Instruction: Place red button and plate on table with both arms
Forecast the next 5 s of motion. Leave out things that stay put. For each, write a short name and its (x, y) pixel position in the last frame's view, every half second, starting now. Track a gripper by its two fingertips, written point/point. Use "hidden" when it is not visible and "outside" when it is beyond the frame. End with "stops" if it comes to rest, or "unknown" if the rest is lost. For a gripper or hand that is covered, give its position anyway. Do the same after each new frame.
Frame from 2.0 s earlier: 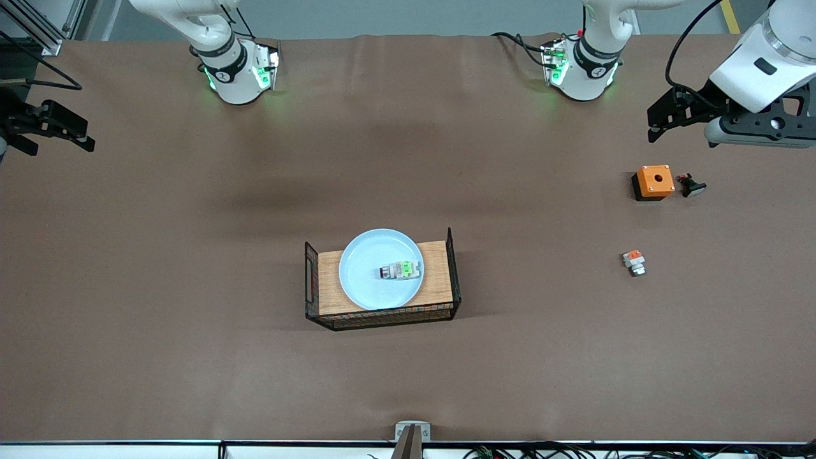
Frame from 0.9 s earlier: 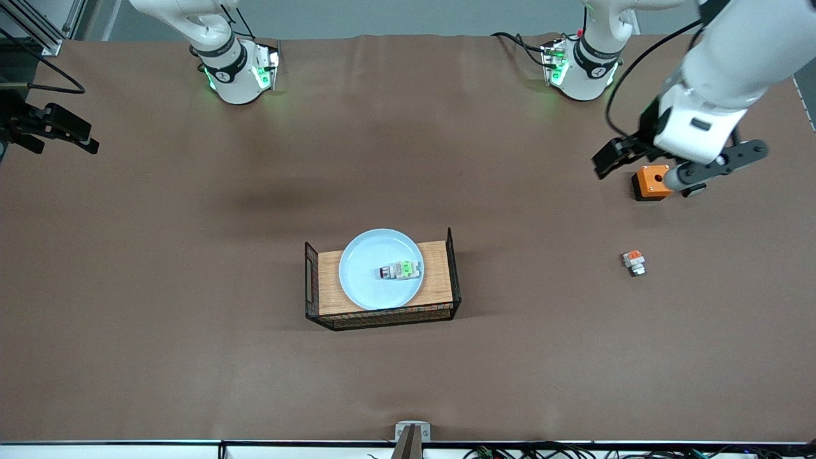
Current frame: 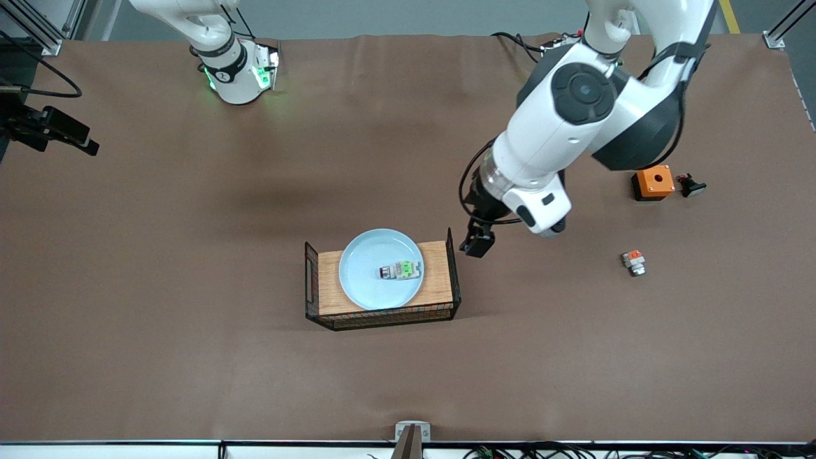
push button with green-and-white body: (400, 270) (400, 270) (400, 270) (400, 270) (400, 270) (400, 270) (400, 270) (400, 268) (407, 264) (475, 242) (543, 220)
robot's left gripper: (464, 248)/(468, 204) (439, 269)/(436, 226) (414, 269)/(414, 229) (405, 273)/(405, 234) (406, 279)/(406, 241) (404, 281)/(404, 244) (403, 283)/(403, 247) (402, 277)/(402, 255) (403, 275)/(403, 257) (463, 234)/(472, 216) (540, 216)/(557, 205)
robot's right gripper: (49, 147)/(96, 151) (63, 138)/(103, 153) (82, 133)/(109, 160) (118, 145)/(137, 180) (167, 170)/(181, 206) (199, 185)/(211, 219) (228, 191)/(239, 224) (255, 185)/(267, 218) (274, 184)/(285, 218) (304, 192)/(314, 225) (326, 212)/(335, 245)

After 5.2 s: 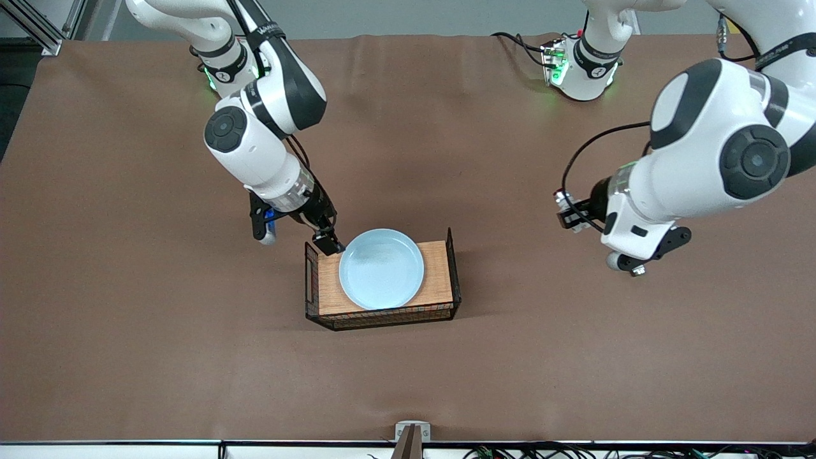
push button with green-and-white body: (569, 212) (579, 223) (589, 234) (593, 242) (585, 245) (579, 249) (576, 255) stops
robot's left gripper: (561, 217)/(579, 209) (583, 231)/(601, 228) (581, 241)/(596, 239) (588, 245)/(602, 244) (576, 247)/(590, 247) (574, 250)/(588, 250) (568, 257)/(588, 256) (578, 265)/(611, 261) (597, 246)/(636, 242) (634, 204)/(682, 204) (659, 185)/(713, 189)
robot's right gripper: (334, 217)/(342, 250) (349, 223)/(357, 256) (354, 223)/(364, 254) (358, 224)/(368, 250) (360, 226)/(367, 248) (362, 232)/(367, 245) (363, 234)/(366, 242) (365, 236)/(366, 240) stops

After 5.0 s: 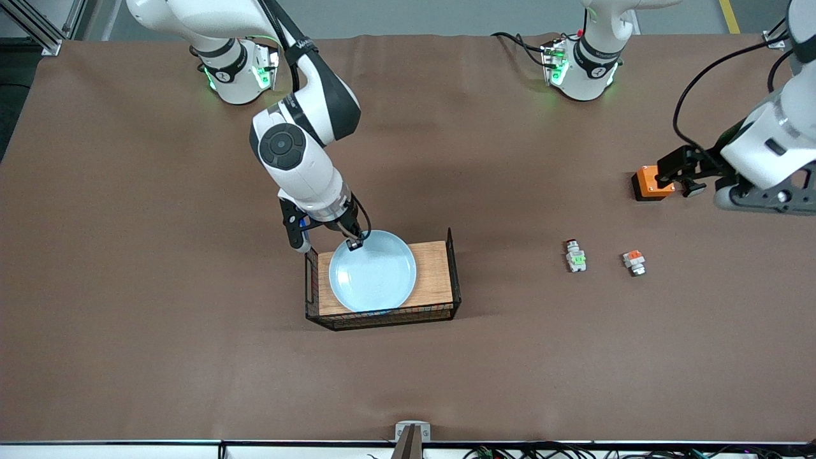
light blue plate: (372, 273) (364, 272) (358, 262) (350, 237) (318, 209) (263, 201) (211, 203) (187, 222) (169, 239) (159, 252) (162, 262)
robot's left gripper: (661, 183)/(715, 187) (675, 148)/(733, 151) (674, 134)/(732, 136) stops
robot's right gripper: (360, 237)/(360, 238) (351, 234)/(351, 235) (343, 228)/(344, 229) (333, 198)/(334, 200) (294, 168)/(295, 169) (224, 174)/(226, 175) (170, 186)/(171, 186) (148, 215)/(150, 216) (131, 245)/(132, 245) (127, 261)/(128, 261) (128, 273)/(128, 272)

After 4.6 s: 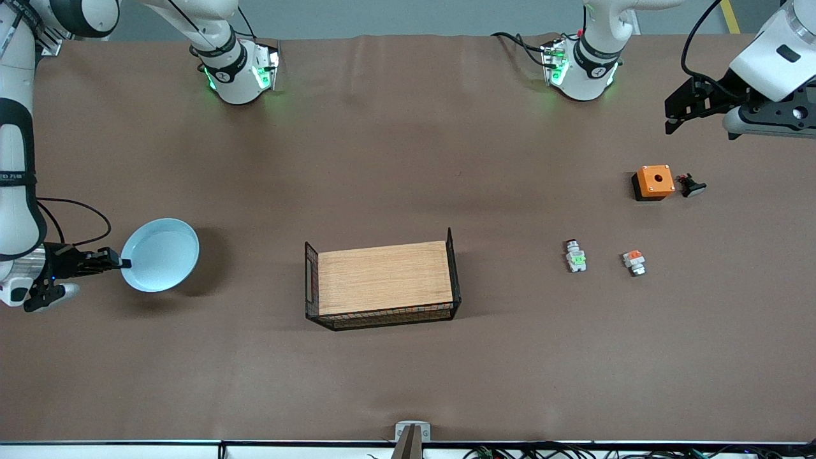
light blue plate: (159, 255) (163, 264) (171, 266) stops
robot's right gripper: (127, 265)/(128, 264) (130, 275)/(131, 275) (142, 278)/(143, 278) (140, 280)/(149, 275) (122, 285)/(142, 272) (103, 283)/(129, 268) (93, 251)/(131, 241) (71, 204)/(119, 195) (41, 165)/(95, 162) (57, 155)/(107, 152) (56, 117)/(107, 114)

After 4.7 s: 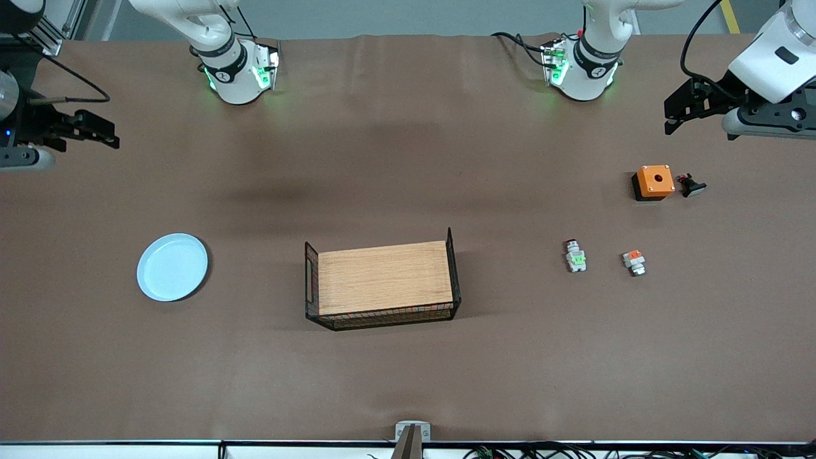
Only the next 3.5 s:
robot's right gripper: (68, 146)/(116, 143) (50, 109)/(101, 106) (33, 101)/(88, 98) (23, 105)/(79, 102) (23, 117)/(76, 114) (21, 125)/(73, 122) (20, 129)/(74, 126) (24, 129)/(80, 127)

